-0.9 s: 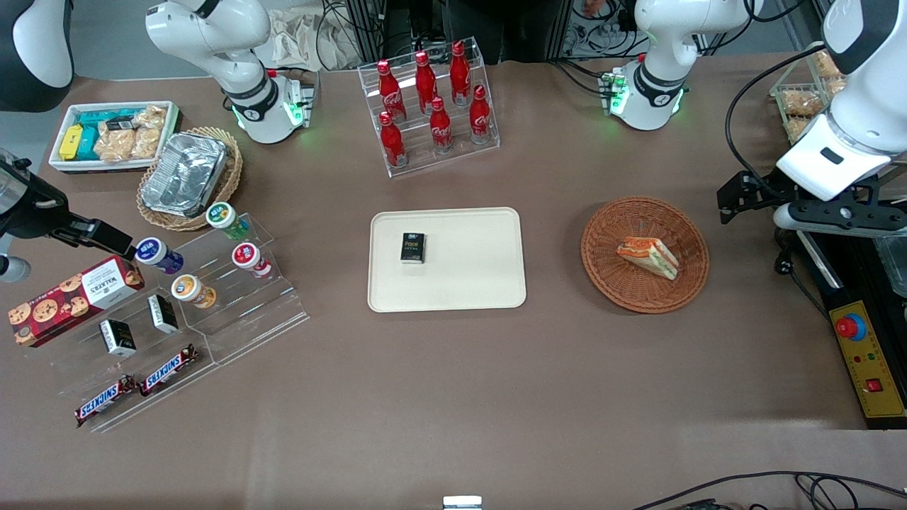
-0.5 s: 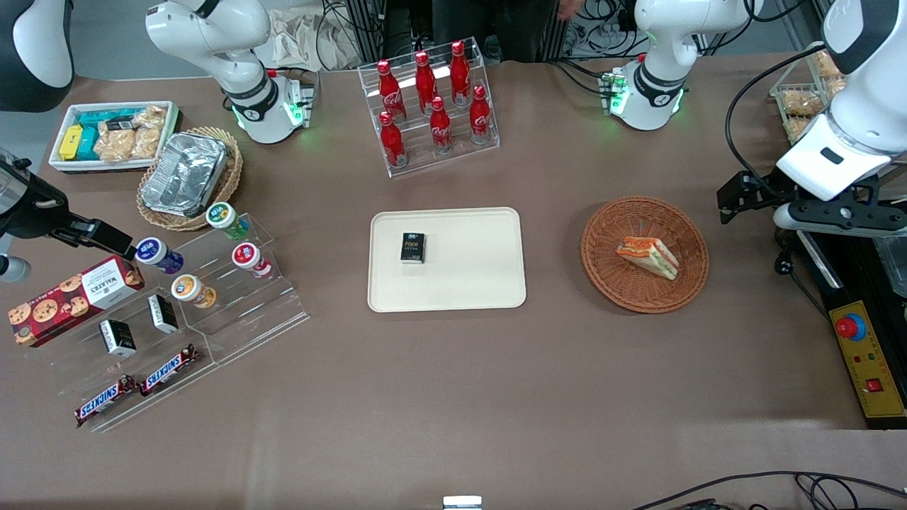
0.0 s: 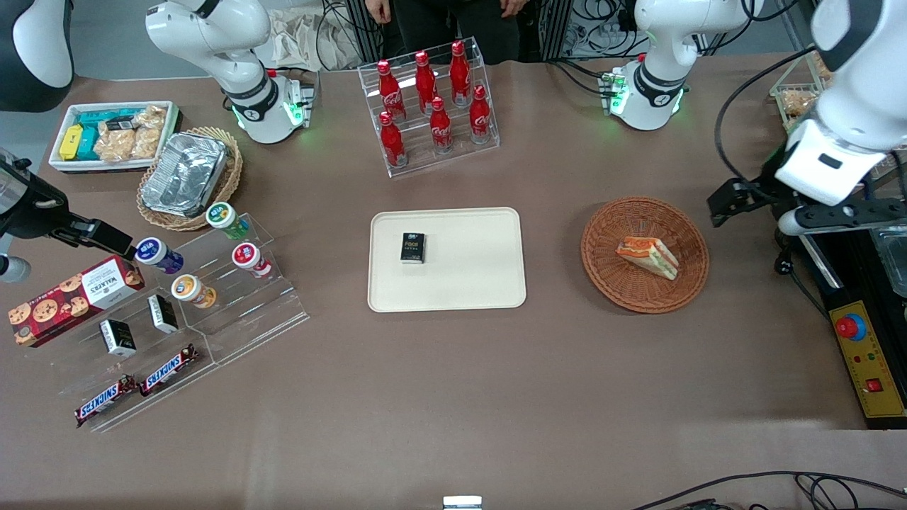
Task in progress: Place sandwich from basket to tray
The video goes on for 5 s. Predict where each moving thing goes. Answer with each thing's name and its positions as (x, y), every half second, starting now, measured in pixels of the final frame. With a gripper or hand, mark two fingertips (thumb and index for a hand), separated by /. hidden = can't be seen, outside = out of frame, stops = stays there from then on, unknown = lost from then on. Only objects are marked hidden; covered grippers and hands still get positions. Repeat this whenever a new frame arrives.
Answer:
human hand on the right: (503, 10)/(506, 17) (499, 4)/(503, 10) (500, 6)/(503, 11) (500, 7)/(503, 13) (501, 7)/(504, 12) (501, 6)/(504, 12) (505, 8)/(509, 15) (527, 7)/(530, 14) outside outside outside
gripper: (713, 224)/(768, 218) (657, 237)/(693, 206) (647, 248)/(672, 214) (655, 256)/(675, 224) (647, 258)/(664, 227) (644, 263)/(660, 233) (643, 267)/(658, 237) (643, 268)/(657, 239) (649, 264)/(657, 248) (655, 257)/(659, 251) (658, 230)/(666, 224)

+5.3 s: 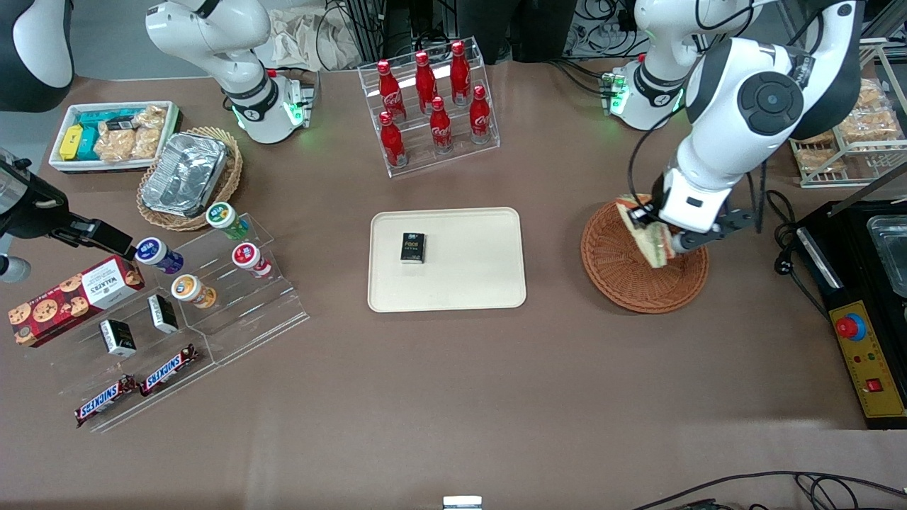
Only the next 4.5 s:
wrapped triangular sandwich: (646, 234) (579, 230) (539, 237) (514, 251) (504, 257) stops
human hand on the left: outside (455, 31)/(448, 41) (384, 24)/(377, 34) (394, 17)/(388, 24) (454, 19)/(448, 28) (463, 21)/(457, 31) (455, 26)/(448, 36) (453, 28)/(446, 38) stops
human hand on the right: outside outside outside outside (581, 13)/(584, 21) (576, 11)/(579, 19) (561, 17)/(564, 25) (556, 22)/(558, 31) stops
gripper: (641, 227)/(650, 223) (570, 213)/(580, 212) (526, 220)/(535, 220) (504, 242)/(512, 243) (495, 250)/(503, 251) (493, 252)/(509, 253) (491, 251)/(531, 252) (559, 248)/(607, 246) (627, 240)/(679, 240) (694, 205)/(752, 206)

